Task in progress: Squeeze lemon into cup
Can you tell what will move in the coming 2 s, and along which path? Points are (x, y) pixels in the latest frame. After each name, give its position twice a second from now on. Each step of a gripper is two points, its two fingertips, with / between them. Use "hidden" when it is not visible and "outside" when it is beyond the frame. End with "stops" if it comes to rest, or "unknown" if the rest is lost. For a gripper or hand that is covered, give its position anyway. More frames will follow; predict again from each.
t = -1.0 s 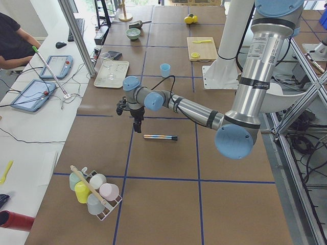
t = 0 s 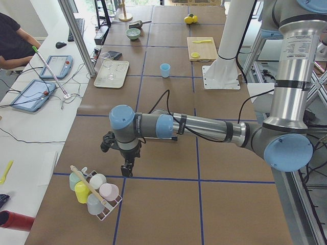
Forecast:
robot's left gripper: (131, 175)/(138, 158) (140, 183)/(145, 165) stops

